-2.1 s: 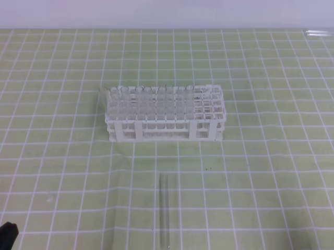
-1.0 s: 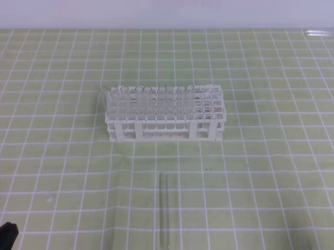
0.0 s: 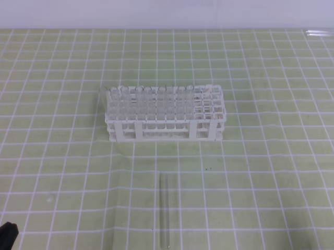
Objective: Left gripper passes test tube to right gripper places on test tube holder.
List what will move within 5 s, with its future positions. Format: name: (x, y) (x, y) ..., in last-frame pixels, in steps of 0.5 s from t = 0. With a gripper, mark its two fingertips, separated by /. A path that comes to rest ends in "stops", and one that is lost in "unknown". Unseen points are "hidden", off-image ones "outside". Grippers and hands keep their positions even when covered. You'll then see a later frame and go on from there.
left gripper: (9, 223)/(16, 226) (9, 223)/(16, 226) (4, 213)/(10, 217) (0, 204)/(5, 210) (0, 203)/(3, 207) outside (10, 192)/(18, 199) (54, 174)/(59, 184) (102, 165)/(110, 180) (126, 184)/(142, 197) (144, 211)/(169, 220)
right gripper: outside outside outside outside outside outside outside outside (312, 178)/(314, 168) (312, 182)/(313, 171) (313, 187)/(313, 176)

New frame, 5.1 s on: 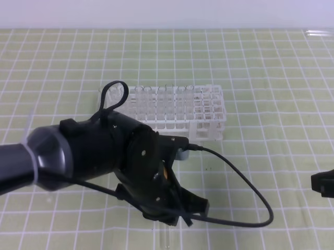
clear glass test tube: (164, 211) (164, 211) (164, 211) (164, 211) (165, 211) (170, 202) (183, 153) (196, 105) (155, 103) (110, 119) (113, 128)
left gripper: (147, 217)/(175, 224) (145, 219)/(183, 227) (151, 232)/(183, 237) (153, 235)/(179, 239) (154, 236)/(171, 239) (158, 228)/(170, 231) (169, 181)/(180, 188) (179, 133)/(191, 144) (144, 140)/(156, 148) (111, 152)/(123, 157) (114, 157)/(125, 163)
right gripper: (313, 187)/(313, 177) (313, 189)/(313, 178) (314, 191)/(314, 180) (313, 191)/(313, 180) (312, 190)/(312, 180) (311, 190)/(311, 180) (311, 186)/(311, 175) (310, 181)/(310, 171) (263, 151)/(263, 140) (228, 114)/(229, 103) (212, 112)/(218, 101)

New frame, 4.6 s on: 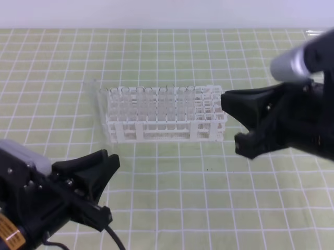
clear glass test tube: (101, 121) (116, 130) (125, 134) (131, 136) (136, 137) (139, 138) (142, 140) (144, 139) stops
left gripper: (105, 153)/(117, 158) (116, 158)/(127, 164) (124, 161)/(134, 169) (130, 162)/(140, 171) (136, 164)/(146, 173) (139, 165)/(147, 174) (142, 167)/(149, 176) stops
right gripper: (223, 105)/(224, 94) (209, 114)/(216, 103) (184, 118)/(197, 105) (152, 120)/(173, 101) (119, 121)/(148, 98) (120, 118)/(149, 96) (115, 118)/(144, 96) (115, 116)/(138, 98) (116, 113)/(133, 100) (117, 111)/(129, 102) (117, 111)/(129, 102)

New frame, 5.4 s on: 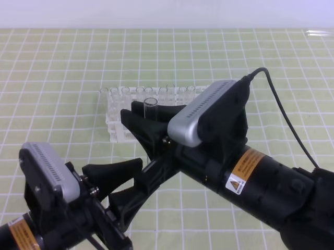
clear glass test tube: (151, 142) (174, 137) (177, 149) (178, 152) (202, 126) (222, 101) (231, 88) (240, 76) (219, 64) (209, 78) (204, 81)
left gripper: (140, 162)/(150, 182) (120, 160)/(135, 175) (51, 174)/(60, 185) (38, 206)/(47, 216) (48, 222)/(56, 230) stops
right gripper: (123, 113)/(134, 104) (142, 102)/(154, 94) (145, 116)/(156, 107) (147, 119)/(158, 111) (175, 92)/(186, 85) (200, 67)/(211, 60) (211, 55)/(222, 49) (222, 43)/(233, 38) (205, 34)/(214, 30) (194, 49)/(202, 44) (188, 53)/(197, 48)

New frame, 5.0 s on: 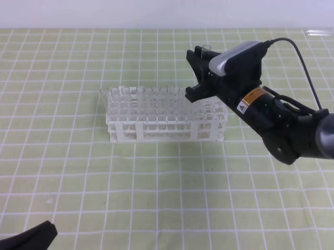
clear glass test tube: (204, 81) (204, 84) (204, 86) (203, 90) (202, 94) (201, 97) (200, 99) (198, 101) stops
right gripper: (188, 53)/(197, 48) (188, 57)/(197, 53) (189, 59)/(197, 54) (189, 64)/(197, 60) (188, 70)/(196, 65) (188, 75)/(196, 70) (186, 74)/(197, 68) (184, 71)/(199, 62) (183, 71)/(197, 62) (185, 69)/(194, 64) (187, 71)/(195, 66)

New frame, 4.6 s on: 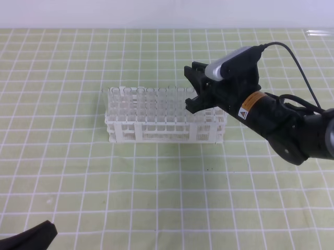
clear glass test tube: (198, 101) (199, 103) (200, 105) (200, 105) (202, 107) (201, 116) (201, 120) stops
right gripper: (186, 69)/(194, 64) (187, 71)/(195, 66) (188, 74)/(196, 69) (187, 75)/(195, 70) (187, 82)/(198, 75) (186, 61)/(204, 49) (209, 75)/(226, 62) (248, 111)/(259, 100) (271, 133)/(279, 123) outside outside

